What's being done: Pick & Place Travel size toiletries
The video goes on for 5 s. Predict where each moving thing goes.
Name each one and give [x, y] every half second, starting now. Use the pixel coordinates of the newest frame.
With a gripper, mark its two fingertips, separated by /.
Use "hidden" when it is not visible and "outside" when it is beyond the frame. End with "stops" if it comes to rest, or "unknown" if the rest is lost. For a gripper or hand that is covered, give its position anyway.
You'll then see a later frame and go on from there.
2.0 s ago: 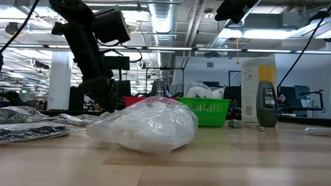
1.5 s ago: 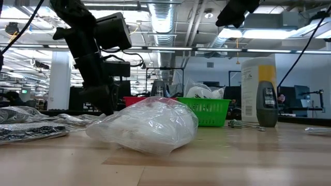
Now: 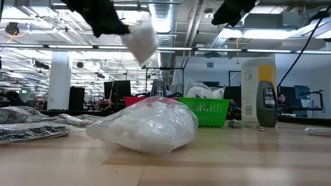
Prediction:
small clear bag of white cotton: [141, 43] [162, 23] [170, 21] [178, 20] [184, 28] [189, 39] [194, 50] [195, 65] [194, 81] [194, 93] [196, 94]
robot's left gripper: [132, 35]/[132, 35] [149, 15]/[149, 15] [162, 15]/[162, 15] [165, 8]/[165, 8] [165, 7]/[165, 7] [165, 13]/[165, 10] [165, 12]/[165, 8] stops
robot's right gripper: [213, 19]/[211, 24] [206, 14]/[203, 18] [199, 16]/[196, 21] [197, 9]/[194, 14] [195, 14]/[195, 14] [198, 23]/[198, 23] [205, 43]/[205, 43] [206, 65]/[206, 65] [205, 78]/[205, 78] [208, 86]/[208, 86] [205, 93]/[205, 93]

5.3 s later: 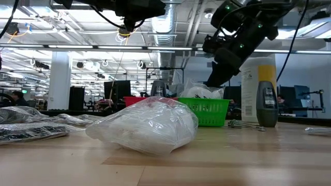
metal nail clipper: [246, 126] [246, 126] [246, 126] [246, 126] [246, 126] [246, 126] [249, 126] [256, 126] [266, 117] [248, 97] [231, 78]
robot's right gripper: [204, 92]/[204, 92] [211, 79]/[210, 81] [234, 83]/[232, 87] [246, 93]/[246, 96] [247, 120]/[249, 120] [239, 124]/[244, 123] [240, 133]/[243, 131] [251, 130]/[251, 130] [254, 120]/[254, 120] [252, 96]/[252, 96] [231, 72]/[232, 73]

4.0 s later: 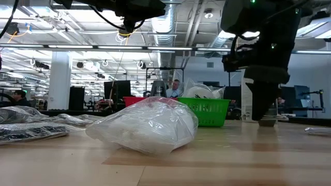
metal nail clipper: [266, 117] [248, 97] [231, 78] [214, 63] [200, 63] [188, 77] [179, 95] hidden hidden hidden hidden
robot's right gripper: [254, 120]/[254, 120] [252, 96]/[252, 96] [231, 72]/[232, 73] [205, 63]/[206, 64] [193, 63]/[194, 63] [178, 80]/[179, 80] [176, 95]/[177, 96] [172, 92]/[174, 93] [170, 90]/[172, 90] [168, 77]/[170, 79] [184, 60]/[184, 63]

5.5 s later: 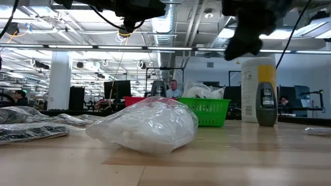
metal nail clipper: [322, 131] [322, 131] [322, 131] [322, 131] [322, 131] [322, 131] [320, 128] [307, 115] [237, 65] [195, 40] [181, 20]
robot's left gripper: [165, 12]/[165, 8] [165, 12]/[165, 8] [165, 12]/[165, 8] [165, 12]/[165, 8] [165, 12]/[165, 8] [165, 11]/[165, 7] [165, 11]/[165, 7] [165, 11]/[165, 7] [166, 10]/[166, 7] [165, 23]/[167, 15] [166, 22]/[168, 14]
robot's right gripper: [226, 58]/[226, 62] [285, 81]/[283, 84] [318, 86]/[316, 88] outside outside outside outside [320, 122]/[317, 121] [235, 68]/[234, 68] [194, 42]/[194, 43] [175, 22]/[176, 23]

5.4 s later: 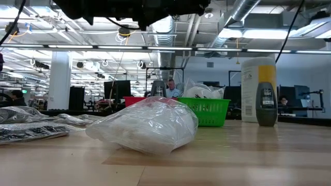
metal nail clipper: [173, 4] [173, 3] [175, 3] [173, 22] [171, 17] [170, 11] [170, 12] [169, 13] [168, 29] [168, 61] [166, 88]
robot's left gripper: [174, 12]/[174, 4] [176, 11]/[176, 6] [176, 13]/[175, 7] [168, 6]/[167, 1] [168, 12]/[167, 7] [168, 10]/[167, 6] [168, 6]/[167, 5] [168, 7]/[167, 6] [166, 24]/[166, 23] [166, 60]/[166, 60] [165, 87]/[165, 86]
robot's right gripper: [167, 13]/[168, 14] [169, 18]/[170, 19] [172, 20]/[172, 21] [174, 24]/[174, 25] [171, 15]/[171, 16] [170, 14]/[170, 15] [170, 14]/[171, 16] [173, 23]/[174, 25] [183, 38]/[184, 40] [189, 45]/[190, 46] [189, 39]/[189, 41]

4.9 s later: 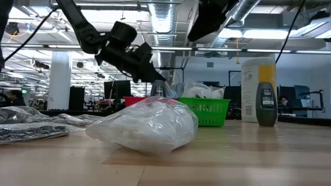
metal nail clipper: [167, 86] [164, 94] hidden hidden hidden hidden hidden hidden hidden hidden hidden
flat clear plastic packet: [92, 119] [92, 119] [92, 119] [92, 119] [92, 119] [92, 119] [92, 119] [92, 119] [92, 119] [95, 117] [100, 111]
robot's left gripper: [165, 82]/[166, 82] [165, 89]/[166, 89] [165, 89]/[167, 88] [163, 87]/[164, 86] [140, 73]/[140, 70] [112, 87]/[110, 86] [88, 111]/[86, 111] [89, 115]/[85, 116] [87, 121]/[83, 122] [85, 124]/[84, 124] [90, 113]/[90, 113]

